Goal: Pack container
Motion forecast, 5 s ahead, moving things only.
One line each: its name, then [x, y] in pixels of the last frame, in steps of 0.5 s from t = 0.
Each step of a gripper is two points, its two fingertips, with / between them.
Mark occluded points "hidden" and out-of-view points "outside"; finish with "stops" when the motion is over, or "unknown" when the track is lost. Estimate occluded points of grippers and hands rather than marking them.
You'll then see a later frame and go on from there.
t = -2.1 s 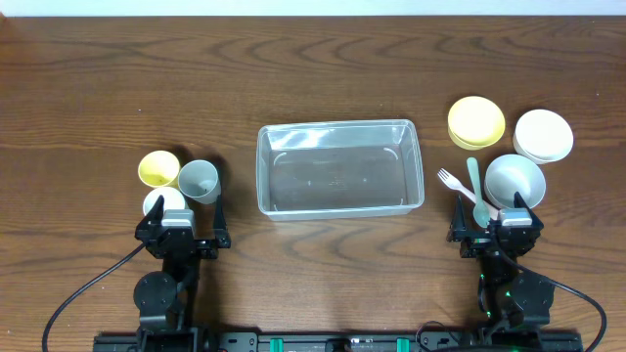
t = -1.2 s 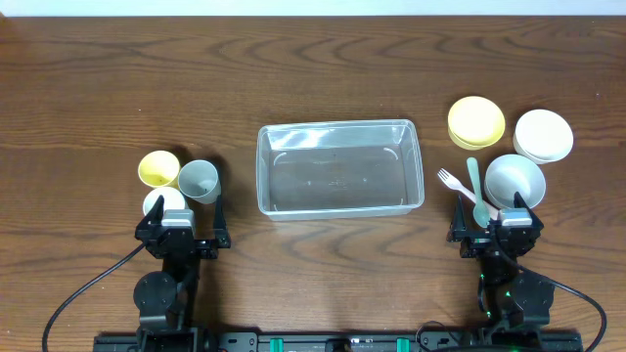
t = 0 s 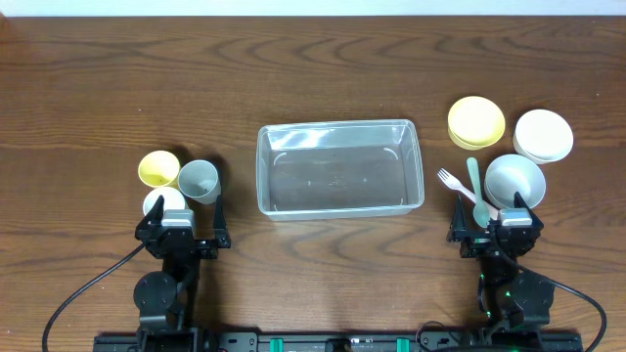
robot's left gripper: [165, 197]/[218, 199] [165, 197]/[218, 199] [165, 197]/[218, 199] [166, 199]/[218, 199] [167, 188]/[219, 188] [162, 195]/[215, 190] [183, 168]/[233, 160] [190, 183]/[234, 171] [199, 178]/[228, 173] [204, 174]/[224, 172] [215, 180]/[216, 180]
robot's right gripper: [458, 196]/[514, 195] [458, 196]/[514, 194] [458, 196]/[513, 195] [457, 196]/[509, 197] [448, 197]/[497, 198] [453, 181]/[505, 185] [451, 168]/[504, 170] [448, 171]/[499, 173] [444, 174]/[493, 177] stops

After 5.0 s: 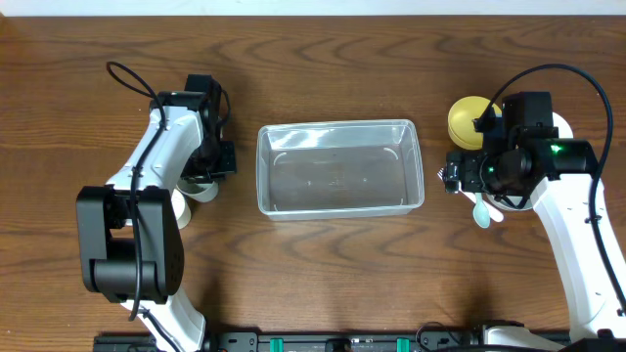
grey cup: [198, 181] [202, 180] hidden [283, 157] [280, 161] [279, 160] [279, 160] [279, 160] [279, 160] [279, 160] hidden
yellow cup: hidden hidden [160, 170] [160, 170] [160, 170] [160, 170] [160, 170] [160, 170] [162, 170] [162, 154] [203, 165]
robot's left gripper: [215, 180]/[217, 180] [233, 165]/[234, 165] [287, 135]/[288, 135] [298, 165]/[298, 165] [275, 161]/[303, 170] [188, 106]/[231, 107] [157, 163]/[192, 152] [176, 169]/[194, 163] [176, 164]/[180, 163] [177, 149]/[178, 148] [253, 145]/[255, 145]

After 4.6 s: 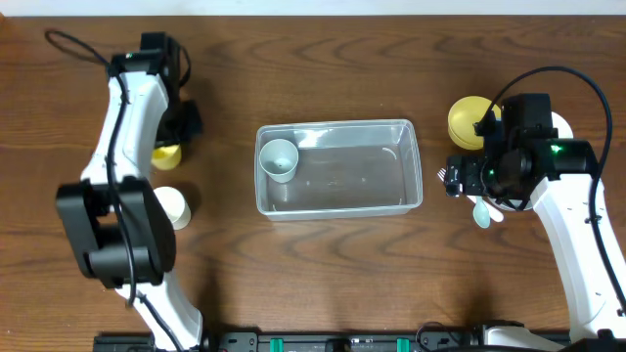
yellow cup: [162, 151] [213, 169] [264, 187] [276, 193] stops
robot's left gripper: [181, 139]/[182, 139] [269, 156]/[271, 156] [288, 193]/[289, 193] [291, 197]/[292, 197] [273, 199]/[298, 208] [187, 143]/[226, 142] [163, 196]/[195, 185] [180, 211]/[198, 205] [186, 207]/[187, 207] [207, 140]/[208, 140] [315, 134]/[315, 134]

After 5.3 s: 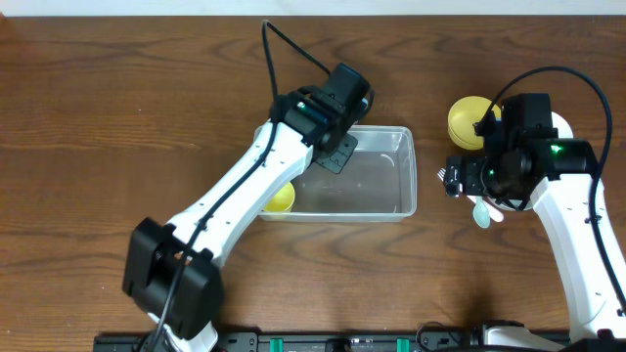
yellow cup: [275, 195] [271, 195] [261, 197] stops
clear plastic container: [333, 173] [329, 172] [318, 170] stops
yellow bowl: [475, 122] [475, 122] [475, 122] [475, 122] [475, 122] [475, 122] [476, 119] [479, 111] [481, 103] [441, 120] [390, 142]
robot's left gripper: [328, 149]/[329, 149] [319, 160]/[320, 161] [297, 149]/[318, 160] [247, 107]/[276, 115] [145, 138]/[178, 127] [149, 148]/[186, 135] stops
robot's right gripper: [446, 180]/[495, 183] [446, 180]/[495, 183] [446, 180]/[495, 183] [448, 180]/[494, 184] [477, 156]/[481, 157] [479, 88]/[519, 89] [442, 125]/[477, 124] [447, 128]/[452, 128] [454, 113]/[454, 113] [378, 107]/[378, 107] [345, 157]/[345, 157]

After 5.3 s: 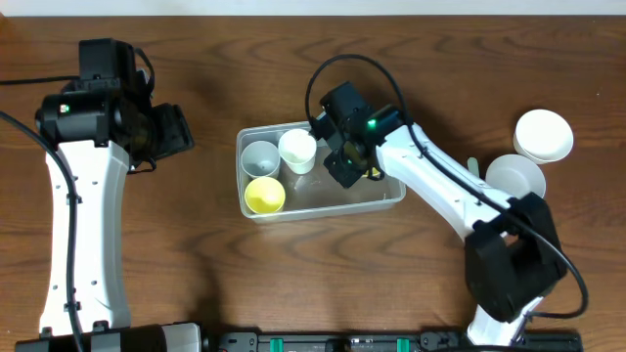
grey bowl: [515, 182] [515, 182] [515, 182] [516, 182] [516, 185] [501, 149] [435, 99] [366, 132] [360, 157] stops
robot's right gripper: [344, 165]/[344, 165] [333, 170]/[351, 155] [464, 78]/[504, 81] [483, 161]/[513, 175] [487, 180]/[489, 181] [490, 144]/[490, 144] [397, 114]/[397, 114] [347, 158]/[347, 158] [336, 168]/[365, 147] [474, 84]/[521, 85] [500, 123]/[540, 133]

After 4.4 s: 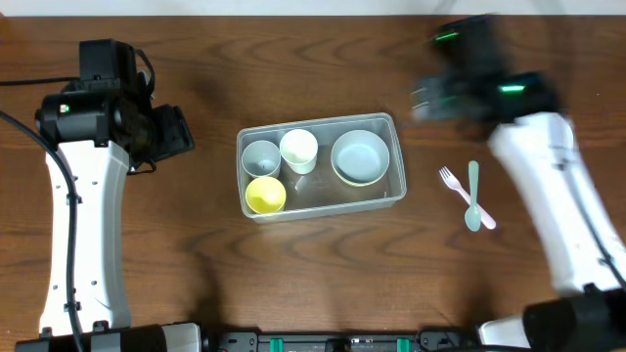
white bowl: hidden [543, 136] [543, 136] [541, 146] [514, 115] [444, 120] [365, 136] [360, 155] stops
robot's right gripper: [432, 91]/[478, 86] [502, 118]/[543, 128] [497, 135]/[529, 143] [513, 141]/[513, 141] [493, 112]/[493, 112] [363, 125]/[363, 125] [345, 150]/[345, 149] [341, 155]/[355, 142] [464, 106]/[504, 110] [464, 169]/[497, 177] [463, 171]/[493, 183]

